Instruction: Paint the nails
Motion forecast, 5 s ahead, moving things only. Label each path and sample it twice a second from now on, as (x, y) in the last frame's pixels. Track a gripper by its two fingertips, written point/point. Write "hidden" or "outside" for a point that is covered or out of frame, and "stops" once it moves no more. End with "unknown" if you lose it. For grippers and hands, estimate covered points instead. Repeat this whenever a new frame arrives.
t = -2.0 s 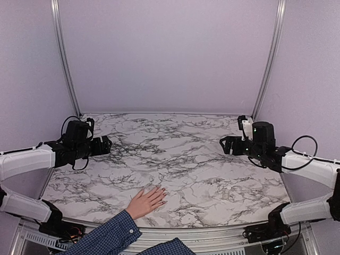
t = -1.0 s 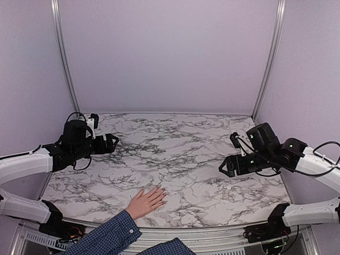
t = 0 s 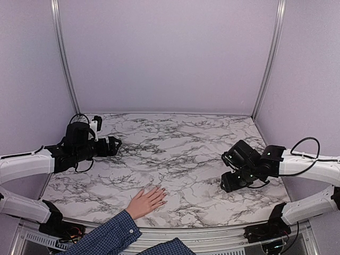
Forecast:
clear nail polish bottle with white cap: (226, 193) (226, 193) (226, 193) (223, 192) (198, 170) (175, 176) (166, 188) (164, 187) (167, 182) (163, 164) (159, 153)
robot's left gripper: (103, 143)/(121, 143) (104, 145)/(122, 144) (105, 144)/(122, 144) (107, 148)/(124, 149) (124, 153)/(141, 161) (153, 170)/(159, 187) (165, 184)/(164, 199) (168, 189)/(167, 196) (169, 188)/(169, 193) (162, 166)/(164, 170) (158, 156)/(161, 159)
robot's right gripper: (221, 186)/(231, 184) (222, 188)/(230, 186) (223, 189)/(229, 187) (220, 186)/(223, 186) (197, 165)/(199, 164) (173, 177)/(174, 174) (167, 185)/(167, 182) (167, 188)/(166, 185) (168, 188)/(168, 176) (174, 162)/(187, 137) (165, 147)/(180, 134)

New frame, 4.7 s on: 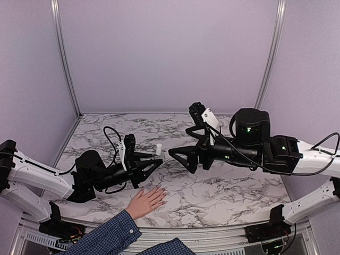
robot's left gripper: (159, 157)/(161, 161) (159, 157)/(162, 160) (161, 155)/(164, 158) (163, 154)/(165, 157) (163, 154)/(166, 157) (164, 154)/(166, 158) (162, 153)/(165, 157) (161, 152)/(164, 156) (163, 155)/(165, 159) (165, 158)/(167, 163) (166, 155)/(169, 161)
robot's right gripper: (170, 151)/(187, 132) (159, 143)/(171, 133) (158, 146)/(166, 140) (159, 147)/(162, 145) (160, 147)/(162, 145) (159, 146)/(162, 141) (159, 141)/(163, 137) (158, 145)/(160, 143) (158, 147)/(160, 145) (160, 150)/(161, 147) (161, 146)/(162, 144)

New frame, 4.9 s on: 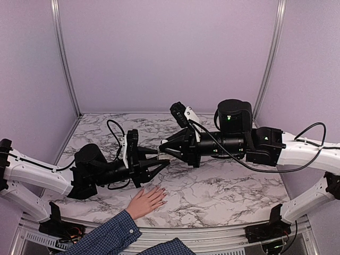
clear nail polish bottle with white cap: (164, 152) (163, 154) (165, 166) (159, 155) (154, 146) (152, 142) (154, 142) (155, 141) (159, 149) (160, 160) (157, 151)
robot's left gripper: (166, 155)/(169, 163) (167, 158)/(168, 163) (169, 172)/(168, 178) (161, 159)/(162, 164) (154, 149)/(156, 153) (151, 147)/(155, 150) (154, 146)/(158, 149) (155, 145)/(159, 148) (162, 153)/(163, 158) (165, 166)/(163, 172) (160, 156)/(160, 162)
robot's right gripper: (161, 146)/(162, 144) (160, 151)/(161, 148) (162, 166)/(160, 156) (161, 144)/(171, 120) (162, 133)/(179, 117) (157, 129)/(173, 120) (153, 137)/(163, 132) (153, 136)/(155, 135) (157, 142)/(159, 140) (160, 156)/(159, 152) (159, 153)/(158, 135)

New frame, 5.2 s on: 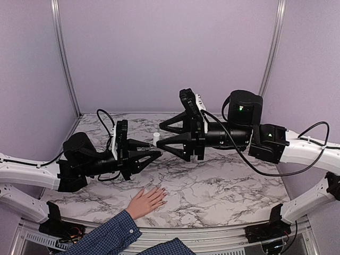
clear nail polish bottle with white cap: (156, 144) (155, 139) (154, 137) (155, 138) (158, 147) (159, 154) (162, 155) (157, 144) (155, 144) (155, 139) (154, 138)
robot's left gripper: (158, 148)/(160, 153) (156, 143)/(159, 147) (155, 141)/(158, 145) (156, 143)/(159, 146) (162, 153)/(162, 158) (163, 159)/(162, 165) (164, 158)/(165, 163) (157, 149)/(160, 152) (155, 150)/(158, 153) (154, 145)/(157, 148) (154, 142)/(158, 145)
robot's right gripper: (157, 144)/(160, 127) (150, 131)/(158, 123) (151, 133)/(157, 130) (153, 133)/(155, 132) (158, 142)/(158, 140) (158, 149)/(158, 145) (157, 142)/(162, 123) (159, 135)/(170, 122) (163, 132)/(177, 123) (162, 126)/(176, 121) (156, 129)/(166, 127)

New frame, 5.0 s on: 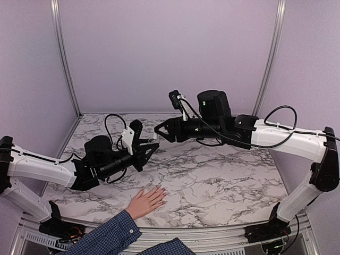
clear nail polish bottle with white cap: (154, 138) (156, 137) (156, 137) (157, 137) (157, 138) (158, 140) (156, 139) (153, 135) (149, 130) (149, 131) (151, 134)
robot's left gripper: (154, 142)/(158, 145) (156, 139)/(159, 142) (155, 139)/(159, 142) (157, 140)/(160, 143) (157, 139)/(160, 142) (158, 140)/(160, 145) (161, 146)/(162, 152) (155, 138)/(157, 142) (149, 132)/(152, 136) (150, 136)/(153, 139) (151, 138)/(154, 141)
robot's right gripper: (156, 129)/(165, 127) (154, 132)/(159, 130) (155, 132)/(157, 131) (156, 136)/(158, 135) (155, 135)/(157, 133) (154, 136)/(155, 133) (157, 143)/(155, 135) (155, 137)/(159, 123) (156, 123)/(168, 113) (155, 121)/(166, 116) (147, 129)/(154, 126)

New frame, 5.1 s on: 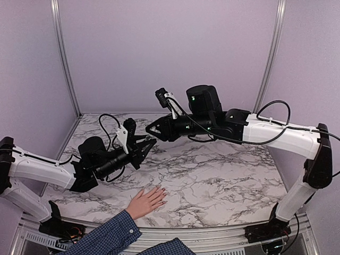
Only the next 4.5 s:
clear nail polish bottle with white cap: (151, 134) (152, 135) (156, 139) (155, 150) (155, 152) (154, 142) (153, 134) (152, 130) stops
robot's left gripper: (151, 137)/(155, 140) (152, 137)/(156, 140) (157, 141)/(158, 145) (159, 153)/(158, 158) (160, 155)/(158, 161) (158, 145)/(158, 151) (153, 134)/(155, 138) (153, 133)/(156, 136) stops
robot's right gripper: (147, 130)/(153, 127) (149, 129)/(151, 128) (151, 133)/(152, 131) (152, 144)/(151, 141) (155, 153)/(150, 141) (154, 143)/(154, 124) (158, 117)/(169, 109) (153, 120)/(162, 116) (152, 124)/(157, 122) (153, 124)/(155, 123)

